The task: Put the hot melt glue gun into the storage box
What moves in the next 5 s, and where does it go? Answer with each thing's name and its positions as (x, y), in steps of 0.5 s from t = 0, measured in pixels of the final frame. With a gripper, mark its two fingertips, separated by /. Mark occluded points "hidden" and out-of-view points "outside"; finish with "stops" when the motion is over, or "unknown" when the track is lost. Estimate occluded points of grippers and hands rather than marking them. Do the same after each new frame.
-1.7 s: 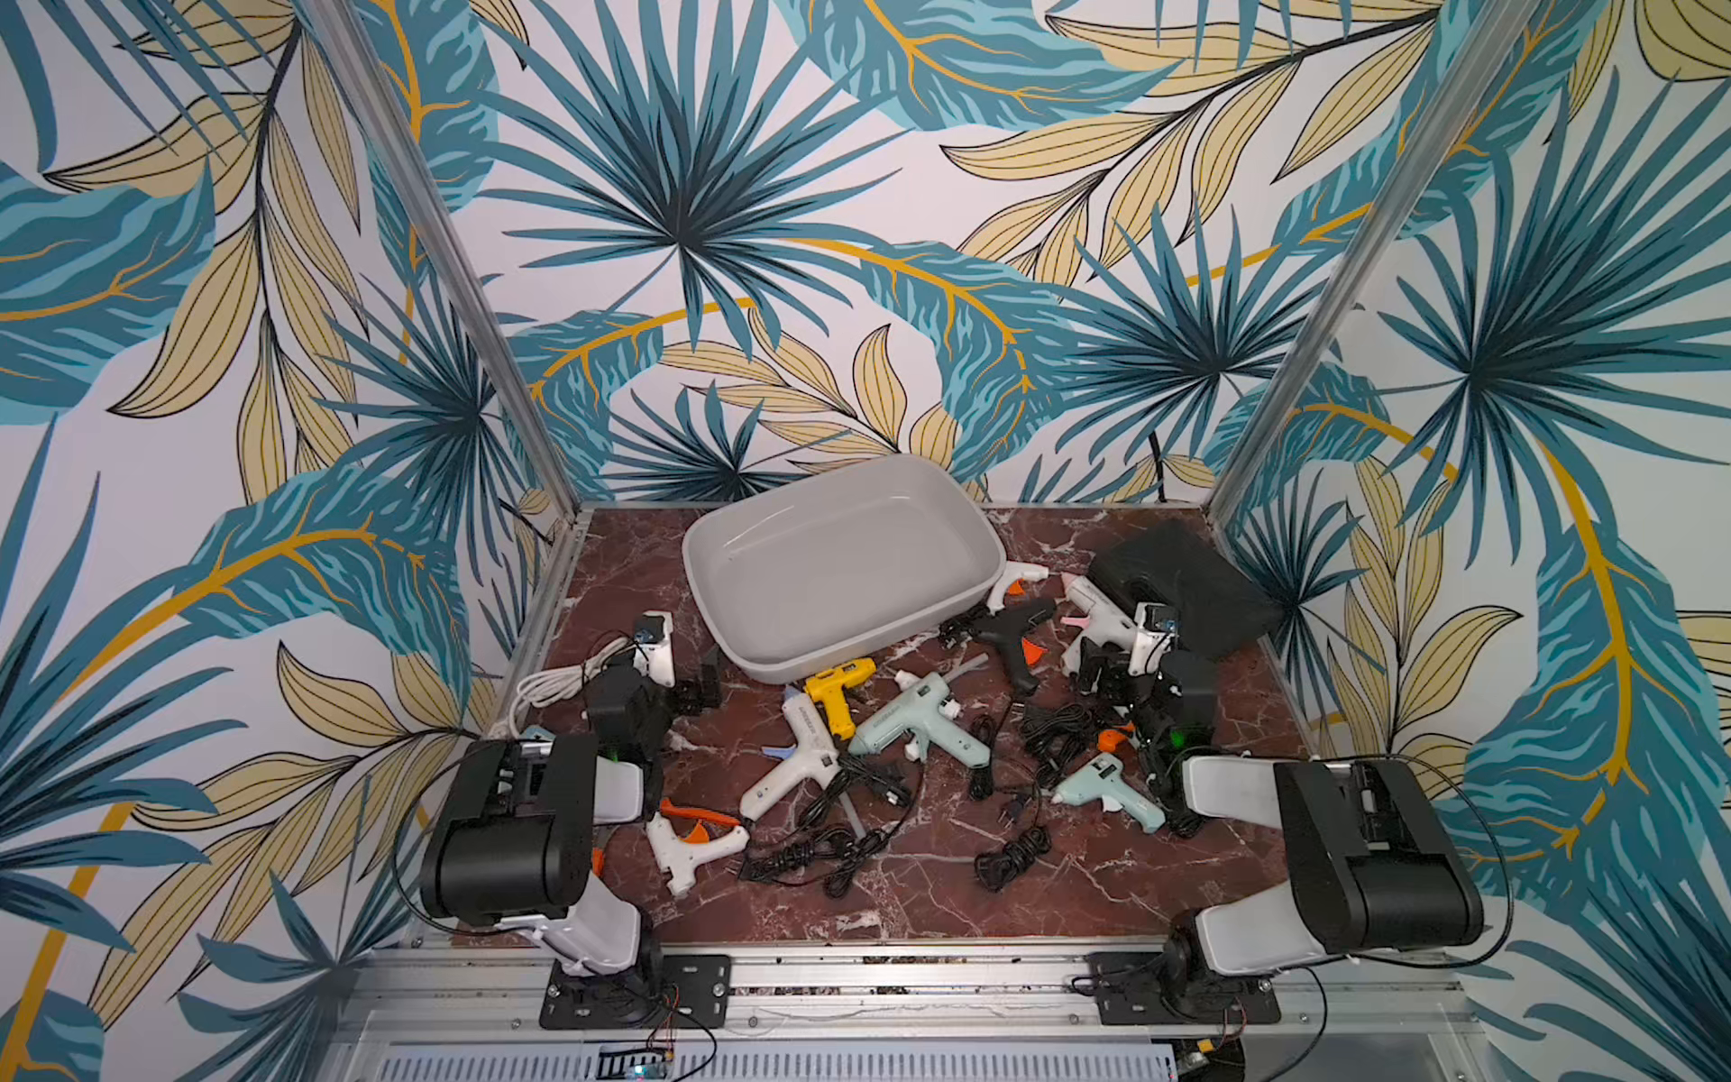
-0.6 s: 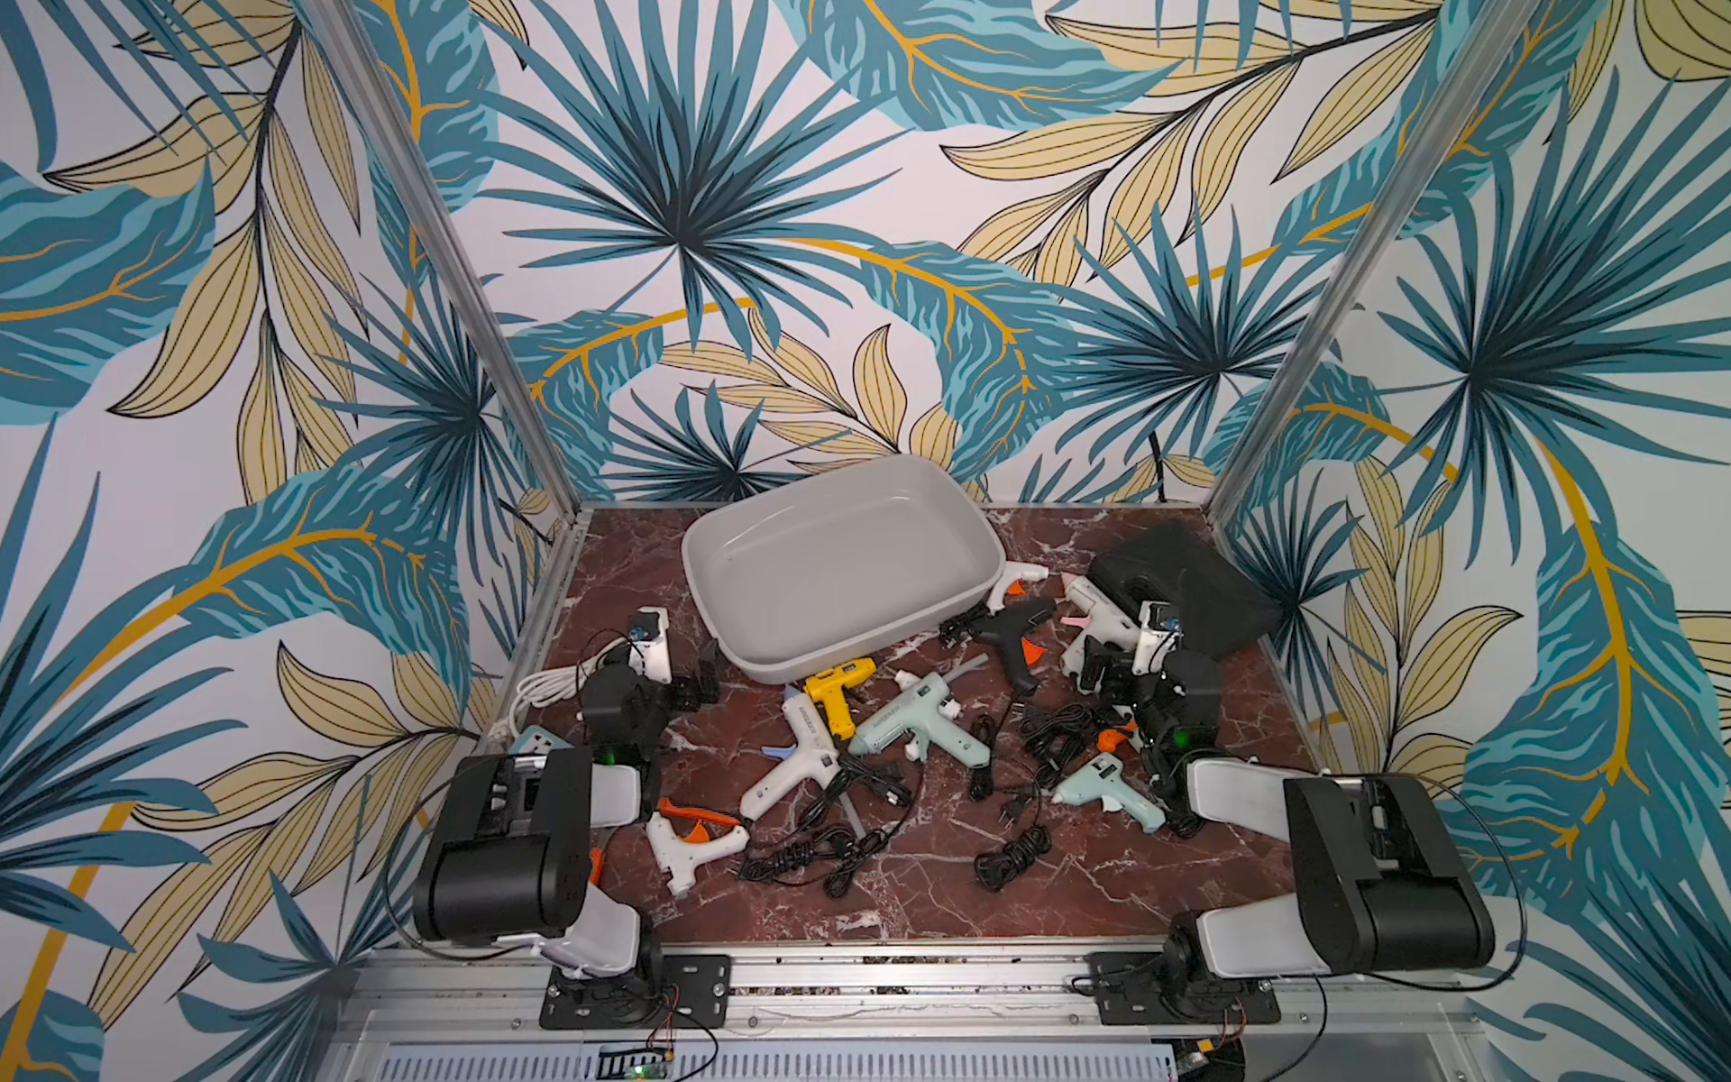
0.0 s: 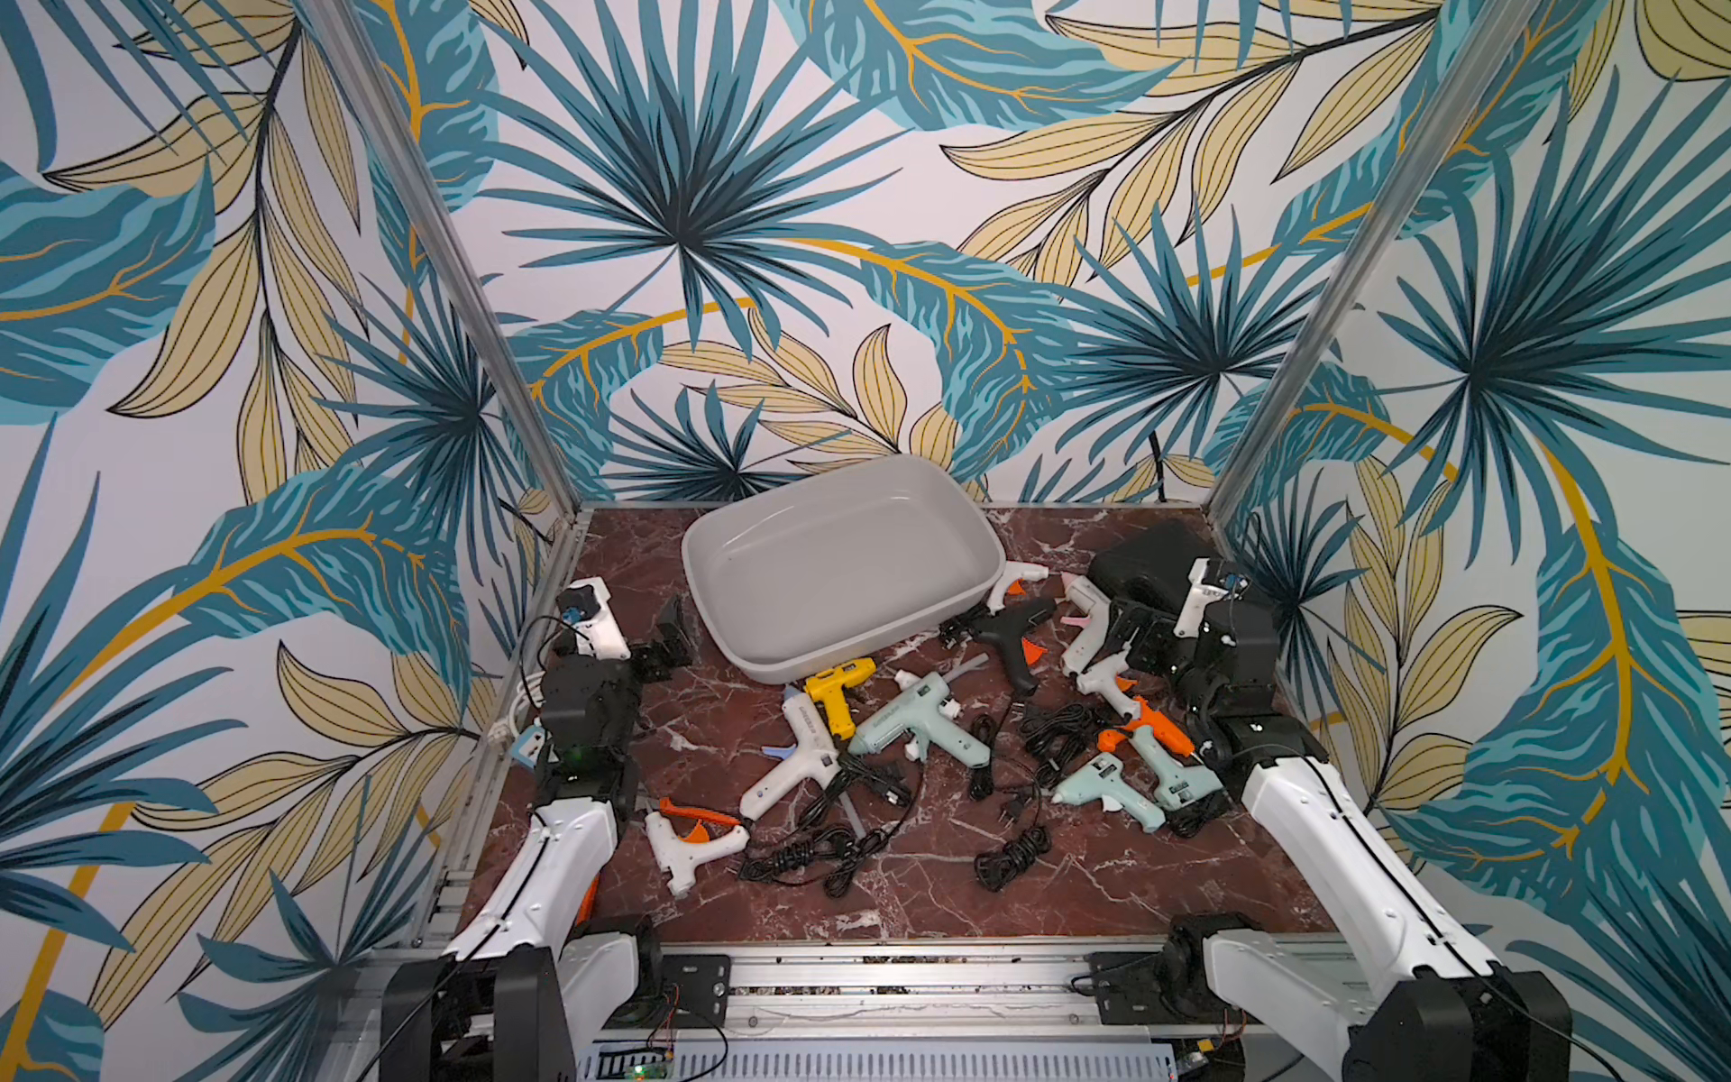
large mint green glue gun: (917, 717) (917, 717) (917, 717) (917, 717) (917, 717) (917, 717) (917, 717) (919, 716) (926, 692) (926, 619) (907, 504)
robot's right gripper: (1114, 603)/(1180, 624) (991, 675)/(1050, 686) (920, 690)/(966, 695) (907, 713)/(945, 714) (933, 732)/(970, 724) (946, 740)/(978, 727) (943, 746)/(977, 726) (947, 759)/(978, 733) (961, 732)/(980, 714) (969, 669)/(993, 653) (952, 564)/(981, 549)

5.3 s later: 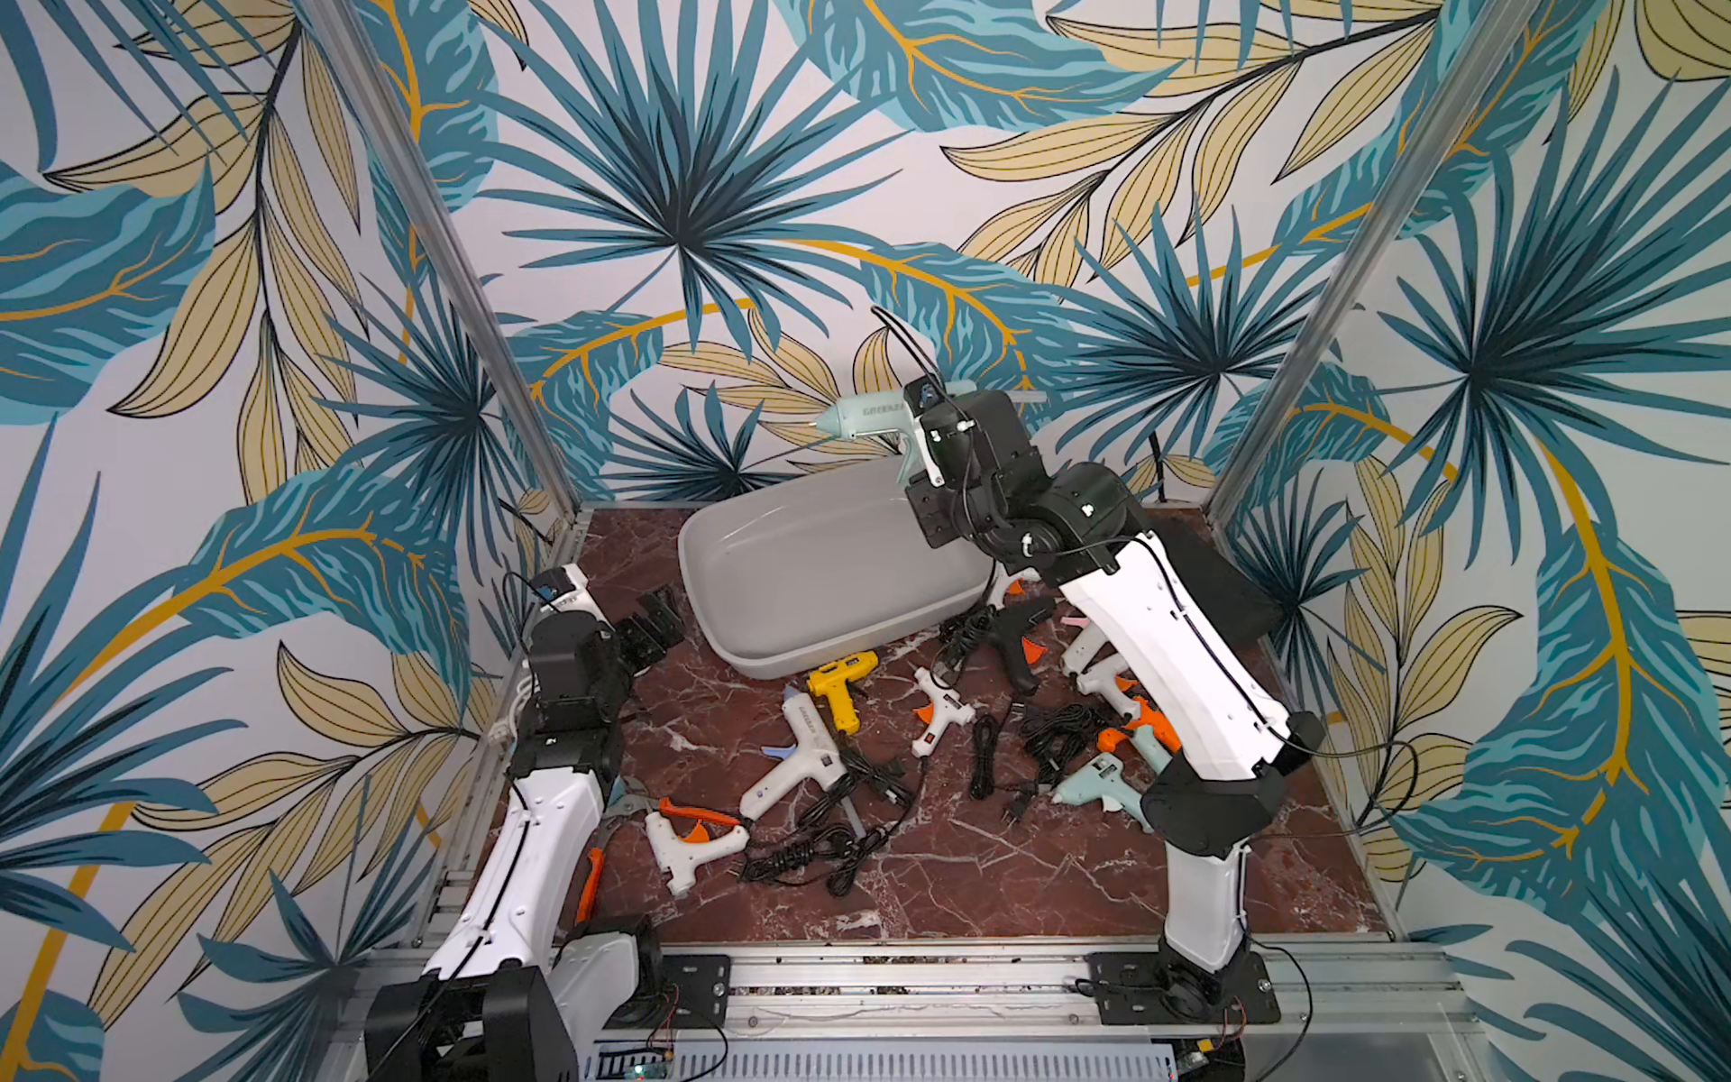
large mint green glue gun: (887, 425) (876, 377) (867, 418) (865, 468) (871, 492) (876, 517) (879, 514) (884, 544) stops
robot's right gripper: (928, 486)/(959, 471) (885, 428)/(914, 416) (867, 454)/(892, 445) (871, 512)/(894, 505) (890, 555)/(911, 549) (884, 560)/(905, 556) (883, 559)/(903, 558) (886, 557)/(914, 560) (887, 558)/(928, 563) (909, 534)/(927, 536) (908, 575)/(923, 577)

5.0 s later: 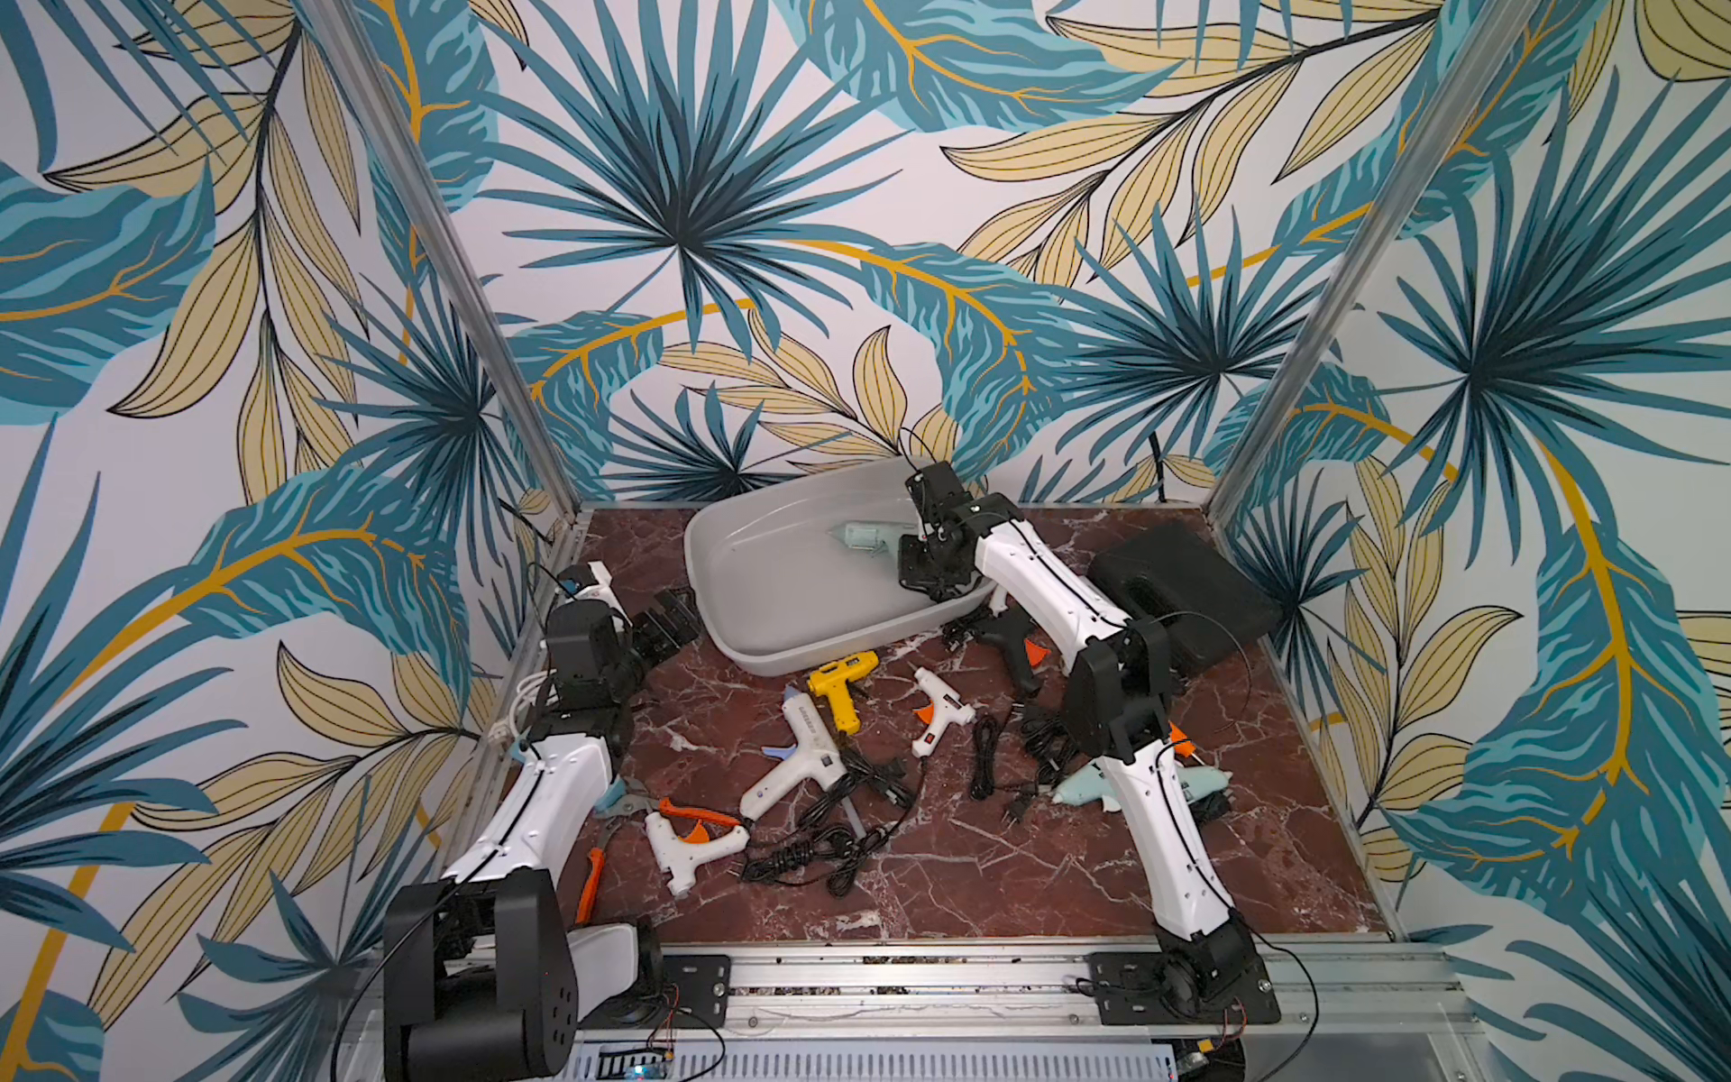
large white glue gun with blue tip: (795, 757) (795, 757) (795, 757) (795, 757) (795, 757) (796, 757) (804, 756) (819, 749) (831, 747) (841, 730) (850, 701)
white glue gun with orange trigger: (690, 849) (690, 849) (690, 849) (690, 849) (690, 849) (690, 850) (695, 852) (708, 853) (720, 856) (738, 855) (760, 852)
yellow glue gun: (838, 684) (838, 684) (838, 684) (838, 684) (838, 684) (840, 684) (845, 684) (854, 685) (864, 686) stops
robot's left gripper: (638, 622)/(690, 591) (639, 622)/(691, 591) (643, 626)/(694, 594) (694, 667)/(748, 648) (744, 738)/(795, 735) (756, 770)/(805, 777) (773, 776)/(812, 785) (791, 764)/(819, 772) (801, 762)/(825, 769) (815, 747)/(841, 755) (830, 720)/(856, 728)
robot's right gripper: (908, 575)/(923, 577) (902, 573)/(918, 577) (896, 574)/(913, 580) (890, 546)/(935, 553) (928, 635)/(988, 639) (947, 636)/(1013, 646) (955, 631)/(1022, 641) (958, 629)/(1025, 639) stops

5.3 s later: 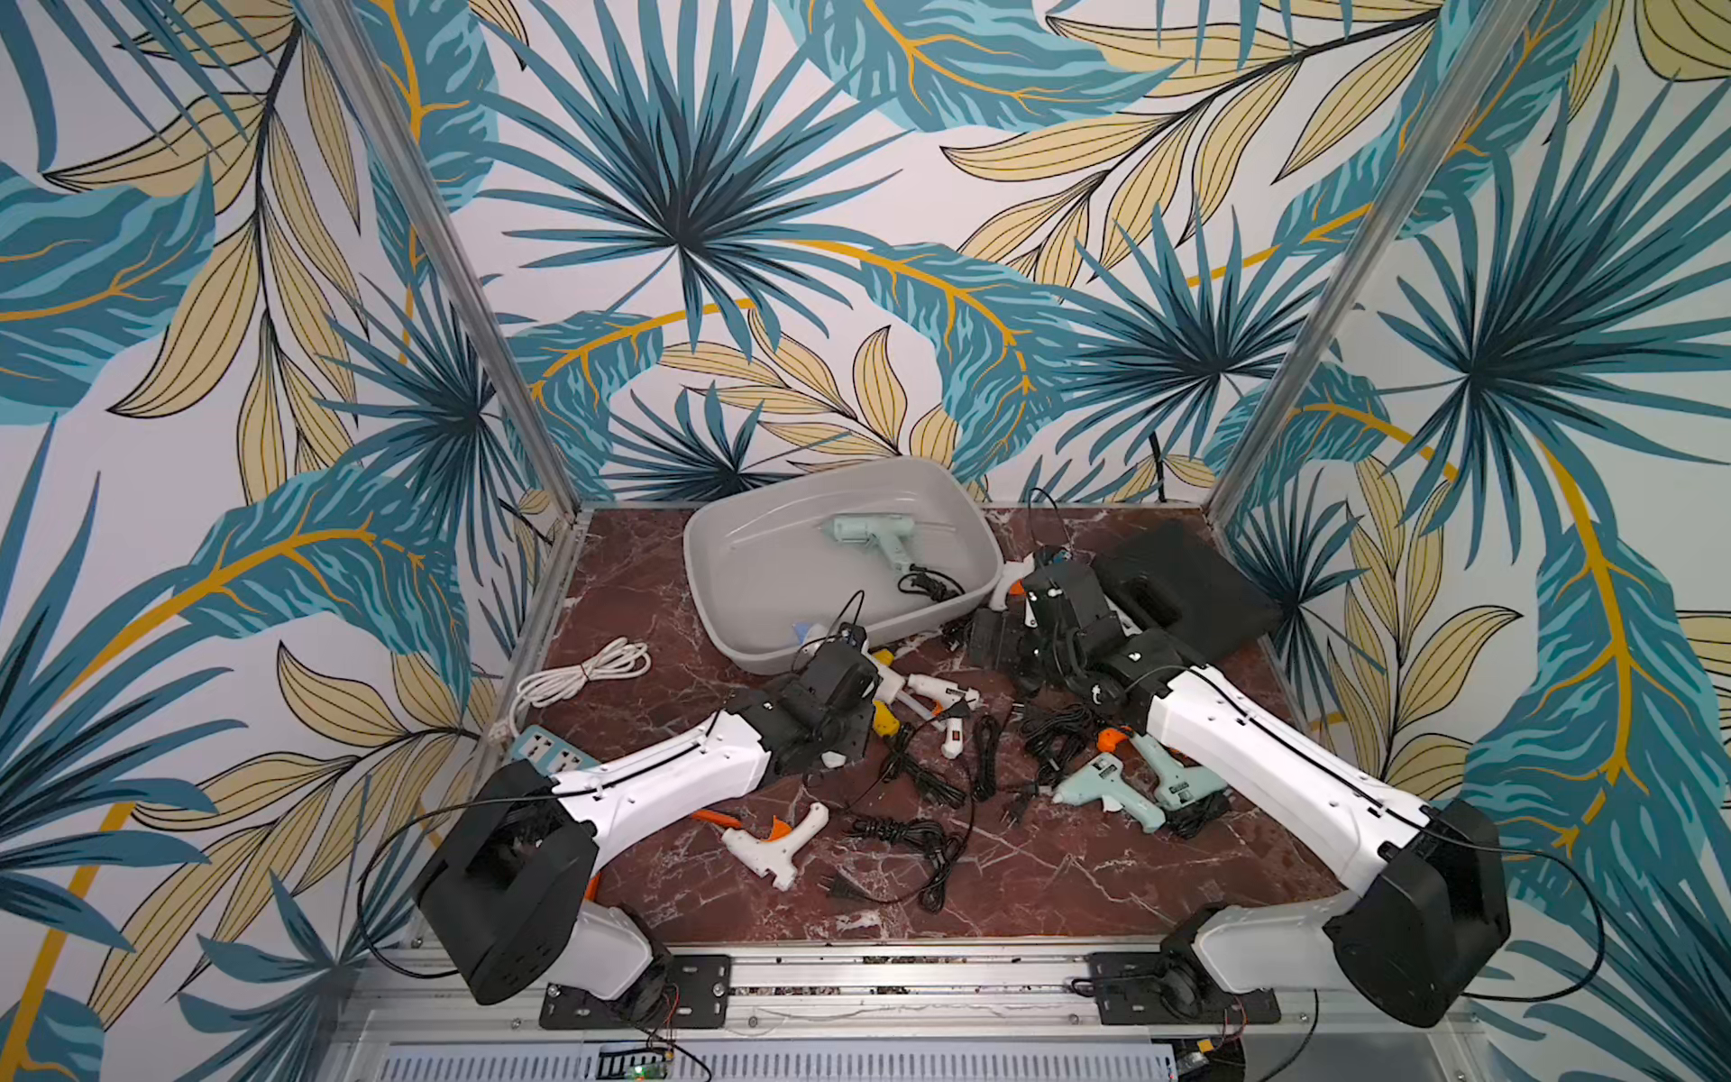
large white glue gun with blue tip: (855, 684) (860, 661) (861, 644) (858, 639) (855, 633) (849, 622) (817, 573) (786, 486) (751, 418) (760, 460) (763, 517)
white glue gun with orange trigger: (774, 849) (790, 836) (801, 829) (802, 832) (803, 836) (814, 830) (822, 814) stops
robot's left gripper: (838, 708)/(864, 716) (855, 671)/(881, 681) (843, 673)/(870, 683) (838, 665)/(865, 672) (844, 665)/(871, 672) (845, 654)/(872, 658) (813, 609)/(842, 616) (784, 552)/(816, 559) (754, 431)/(785, 427) (779, 491)/(804, 483) (775, 532)/(796, 521)
robot's right gripper: (968, 631)/(1034, 641) (964, 633)/(1030, 643) (945, 641)/(993, 644) (967, 695)/(1013, 700) (975, 700)/(1027, 710) (982, 669)/(1039, 678) (961, 668)/(1013, 676) (978, 647)/(1040, 657) (1008, 634)/(1076, 649) (1004, 637)/(1074, 651) (999, 645)/(1069, 663)

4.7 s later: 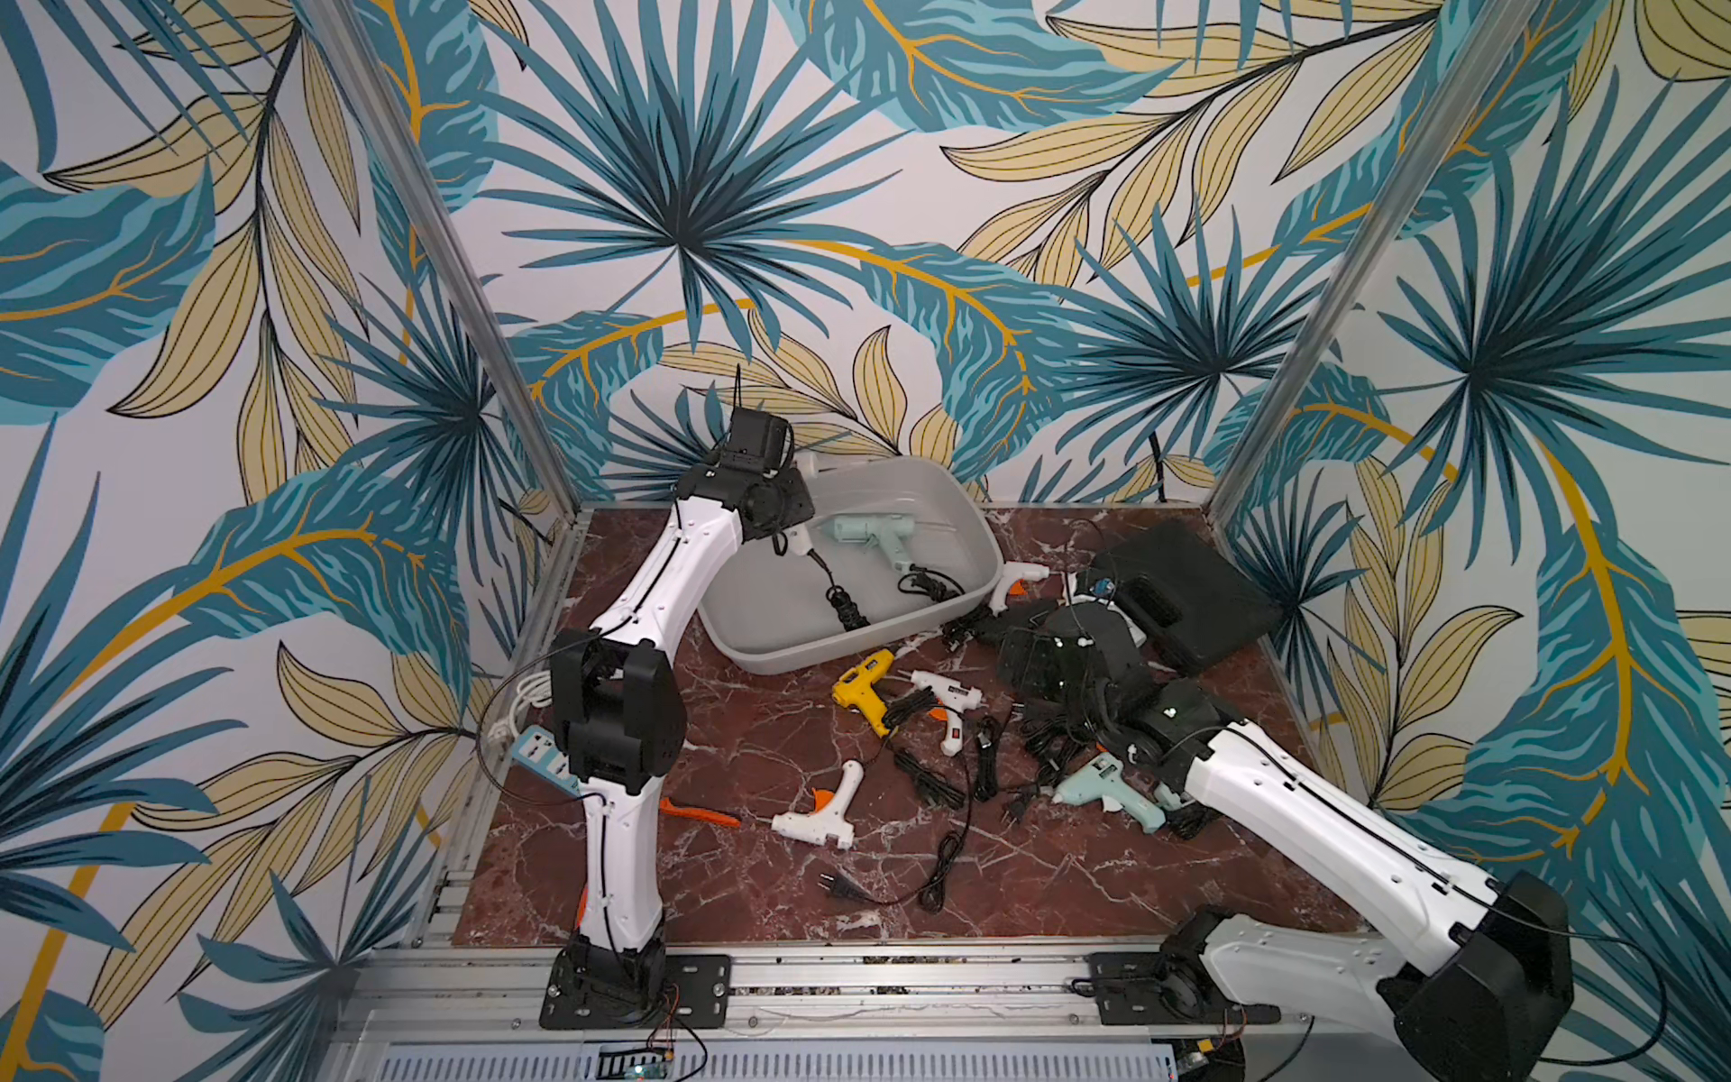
large white glue gun with blue tip: (768, 487) (764, 527) (765, 547) stops
robot's left gripper: (779, 512)/(803, 502) (774, 541)/(794, 528) (780, 567)/(797, 553) (780, 576)/(800, 558) (773, 576)/(816, 538) (756, 509)/(810, 469) (751, 620)/(818, 605) (836, 749)/(876, 757) (838, 773)/(875, 783) (835, 780)/(856, 787) (831, 772)/(849, 777)
robot's right gripper: (1001, 639)/(1072, 654) (998, 647)/(1068, 667) (995, 648)/(1064, 669) (994, 645)/(1063, 667) (997, 641)/(1069, 659) (970, 665)/(1033, 667) (950, 680)/(1017, 684) (966, 668)/(1038, 679) stops

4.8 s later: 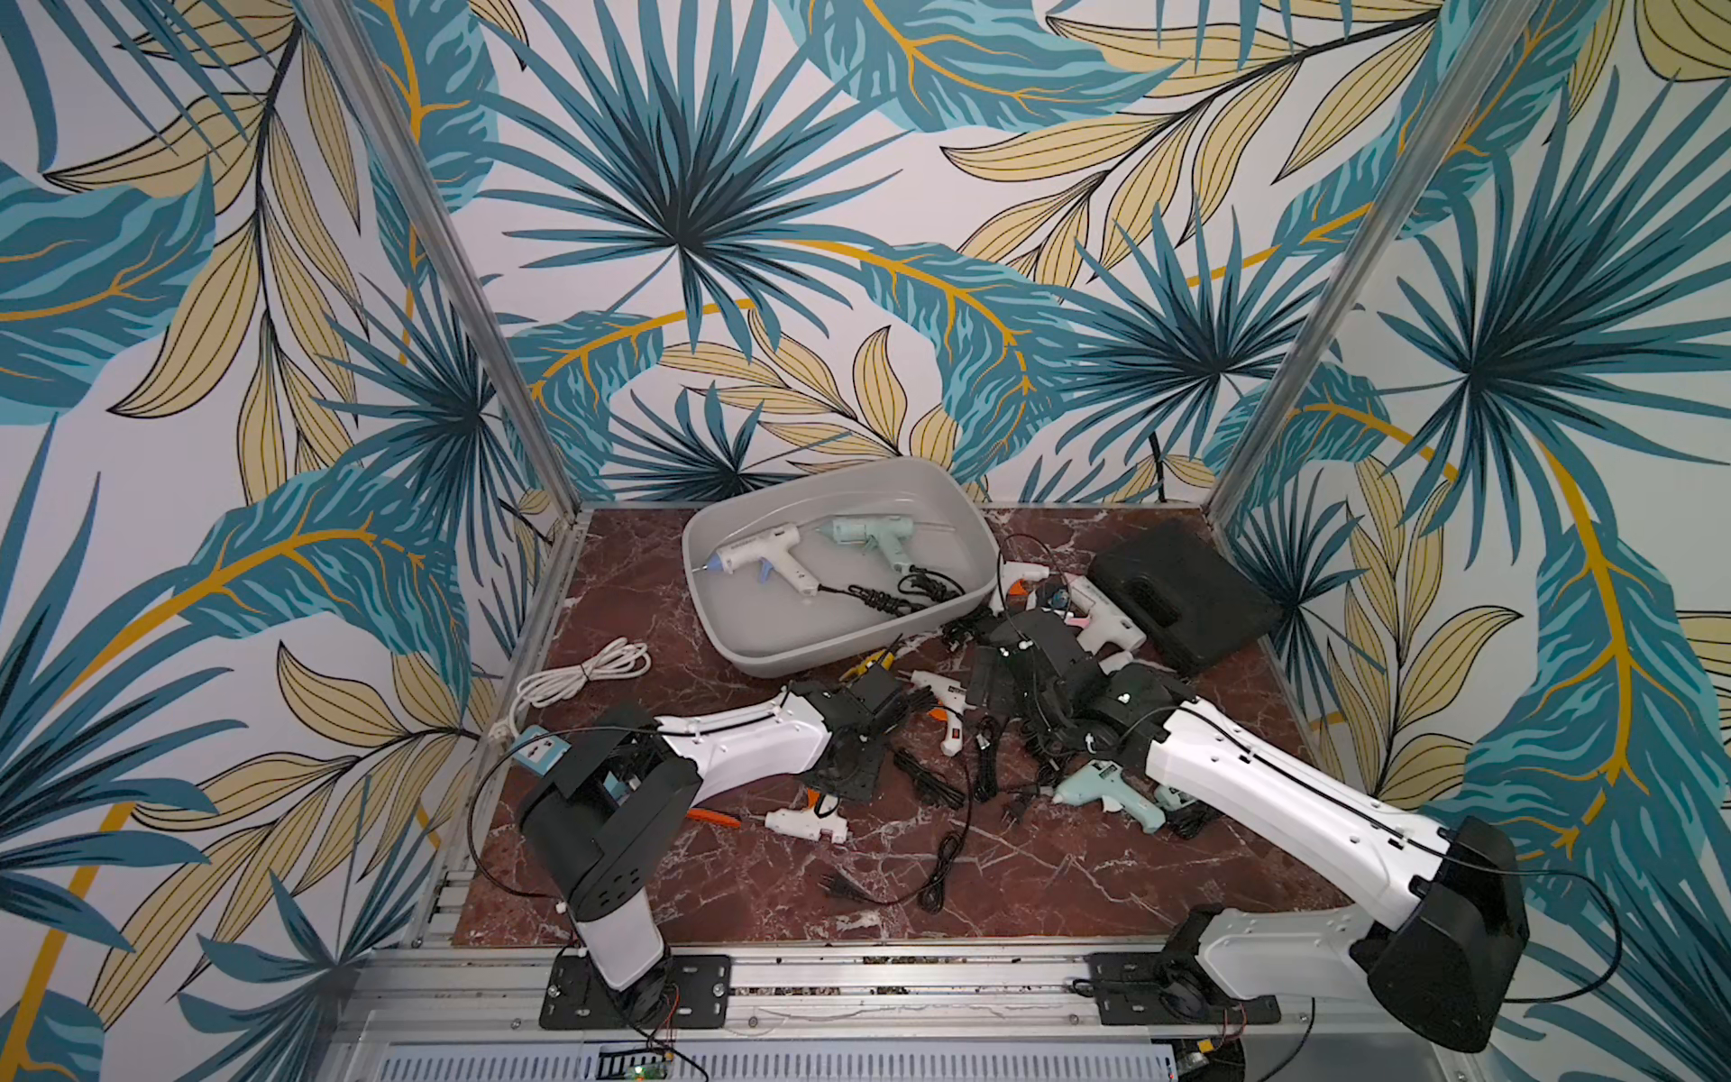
white glue gun with orange trigger: (817, 811) (809, 760) (830, 711) (871, 609) (878, 543) (879, 533) (869, 523) (862, 519) (859, 515) (859, 551) (849, 595)
robot's left gripper: (834, 780)/(851, 785) (829, 722)/(847, 724) (847, 669)/(863, 668) (884, 567)/(897, 566) (889, 497)/(898, 494) (892, 494)/(898, 492) (889, 487)/(895, 484) (880, 486)/(886, 482) (821, 474)/(854, 454) (701, 520)/(756, 488) (680, 560)/(739, 526)
robot's right gripper: (975, 666)/(1048, 678) (971, 656)/(1043, 667) (956, 638)/(1019, 646) (958, 623)/(1013, 624) (945, 593)/(985, 586) (896, 524)/(910, 515) (863, 515)/(866, 513) (859, 513)/(862, 512) (858, 489)/(868, 489) (844, 545)/(860, 541) (835, 590)/(849, 584)

